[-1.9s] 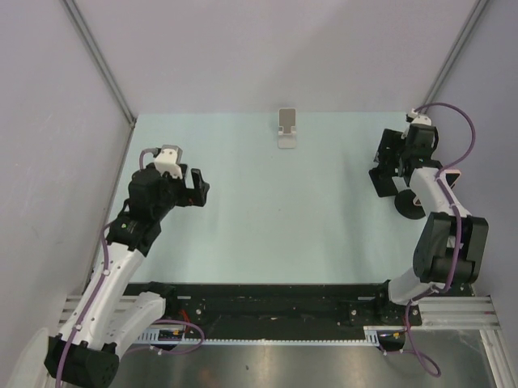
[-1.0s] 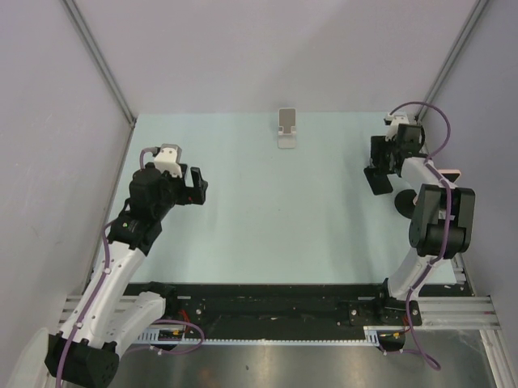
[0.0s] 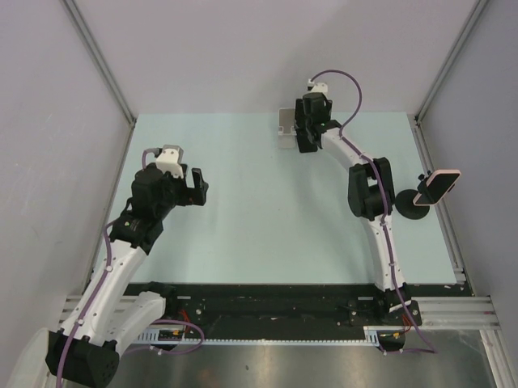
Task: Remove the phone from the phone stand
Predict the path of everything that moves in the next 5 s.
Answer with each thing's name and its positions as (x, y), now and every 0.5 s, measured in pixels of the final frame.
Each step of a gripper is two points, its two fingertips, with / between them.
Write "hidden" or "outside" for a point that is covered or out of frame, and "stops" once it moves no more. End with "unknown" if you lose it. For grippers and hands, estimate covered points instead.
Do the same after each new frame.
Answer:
robot's right gripper: (302, 119)/(320, 120) (304, 118)/(322, 120) (302, 116)/(320, 119) (302, 116)/(320, 119) (303, 116)/(321, 119) (303, 118)/(321, 120) (302, 111)/(325, 114) (319, 104)/(347, 106) (415, 117)/(448, 130) (439, 142)/(470, 160) (437, 167)/(458, 181)

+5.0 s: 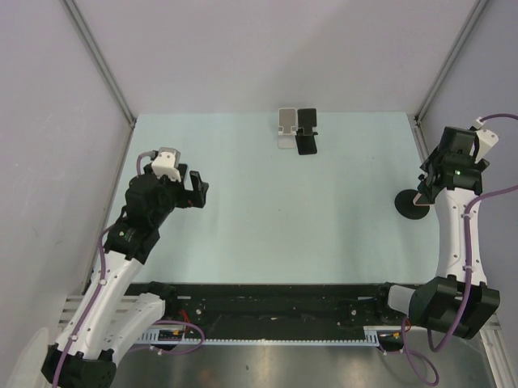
black round-base phone stand: (418, 197) (414, 196) (360, 189) (275, 208) (265, 213) (265, 215) stops
phone in pink case: (437, 187) (437, 186) (380, 174) (288, 185) (273, 190) (274, 192) (274, 194) stops
robot's left gripper: (178, 179)/(207, 184) (178, 179)/(207, 184) (183, 181)/(212, 186) (208, 184)/(233, 196) (241, 192)/(264, 207) (252, 196)/(271, 205) (263, 202)/(269, 205) stops
robot's right gripper: (437, 168)/(457, 181) (444, 175)/(446, 176) (380, 164)/(381, 164) (288, 179)/(289, 179) (274, 185)/(276, 184) (276, 189)/(278, 188) (275, 190)/(277, 188) (271, 199)/(292, 181) (263, 197)/(277, 186) (262, 192)/(267, 188) (263, 189)/(270, 184)

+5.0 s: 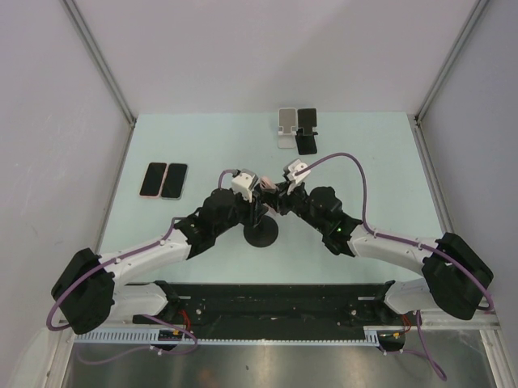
black round-base phone stand: (263, 218) (263, 220) (265, 223) (271, 230) (273, 234) (271, 234) (263, 227) (263, 228) (264, 232) (271, 226) (285, 215)
phone in pink case: (271, 196) (272, 197) (276, 200) (280, 206) (282, 207) (280, 208) (272, 200) (273, 196) (284, 176) (307, 158) (339, 163)
robot's left gripper: (261, 205)/(267, 208) (257, 204)/(270, 211) (263, 208)/(271, 212) (269, 213)/(276, 216) (269, 214)/(276, 217) (267, 215)/(274, 218) (259, 206)/(266, 210) (259, 208)/(267, 212) (265, 214)/(272, 218) (274, 205)/(281, 210) (288, 195)/(296, 200)
robot's right gripper: (264, 189)/(268, 185) (266, 190)/(268, 189) (269, 193)/(271, 192) (278, 202)/(280, 201) (283, 204)/(285, 203) (283, 207)/(285, 206) (275, 198)/(277, 197) (276, 197)/(278, 196) (285, 175)/(287, 175) (310, 157)/(312, 157) (342, 165)/(344, 165)

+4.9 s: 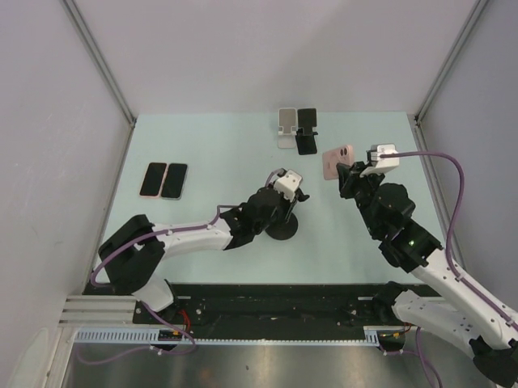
phone in pink case: (338, 162) (342, 168) (321, 171) (295, 179) (294, 179) (288, 176) (270, 179) (239, 163) (258, 194) (264, 204) (270, 203)
robot's left gripper: (289, 195)/(296, 200) (271, 178)/(296, 194) (267, 175)/(294, 197) (277, 178)/(298, 202) (272, 174)/(293, 189) (279, 181)/(281, 182) (259, 185)/(262, 186) (238, 173)/(241, 174) (259, 206)/(260, 207) (264, 217)/(264, 219) (261, 201)/(267, 214)
robot's right gripper: (340, 163)/(343, 163) (344, 170)/(347, 169) (324, 171)/(326, 170) (298, 179)/(301, 179) (296, 180)/(298, 179) (294, 177)/(296, 177) (295, 167)/(312, 163) (296, 169)/(314, 159) (279, 181)/(291, 166) (269, 188)/(271, 183) (270, 188)/(270, 187)

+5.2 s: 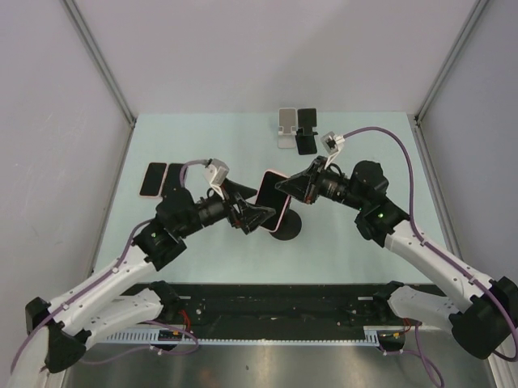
phone in pink case: (273, 200) (277, 200) (278, 202) (278, 204) (253, 196) (223, 186) (207, 181) (197, 183) stops
robot's left gripper: (257, 192)/(274, 209) (258, 188)/(286, 204) (265, 193)/(293, 208) (267, 197)/(289, 208) (251, 195)/(274, 204) (209, 190)/(232, 194) (196, 174)/(216, 175) (188, 184)/(208, 186) stops
robot's right gripper: (277, 183)/(278, 182) (282, 183)/(284, 183) (282, 184)/(284, 183) (281, 185)/(282, 185) (281, 181)/(298, 175) (313, 179)/(339, 172) (322, 183)/(349, 176) (321, 184)/(348, 176) (321, 185)/(348, 177) (319, 186)/(346, 178) (318, 188)/(345, 180)

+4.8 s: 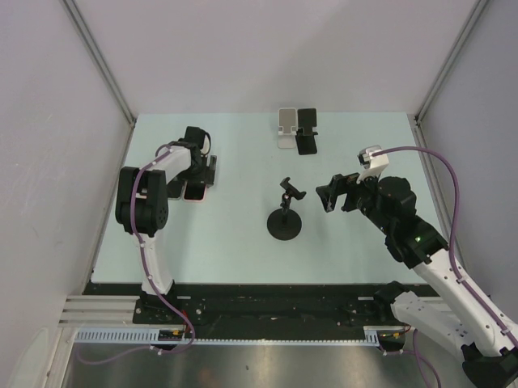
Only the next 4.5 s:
black round-base phone stand: (286, 211) (286, 211) (286, 211) (286, 211) (285, 210) (290, 201) (317, 167) (335, 138) (336, 127) (333, 124)
robot's left gripper: (185, 184)/(208, 186) (186, 183)/(205, 185) (184, 180)/(206, 181) (170, 150)/(201, 150) (164, 187)/(194, 188) (162, 184)/(193, 184) stops
robot's right gripper: (318, 187)/(345, 179) (317, 188)/(344, 181) (308, 195)/(333, 185) (277, 215)/(299, 200) (270, 216)/(289, 207) (280, 204)/(284, 203) (320, 168)/(323, 167) (337, 135)/(340, 135) (334, 123)/(337, 123) (326, 126)/(341, 125)

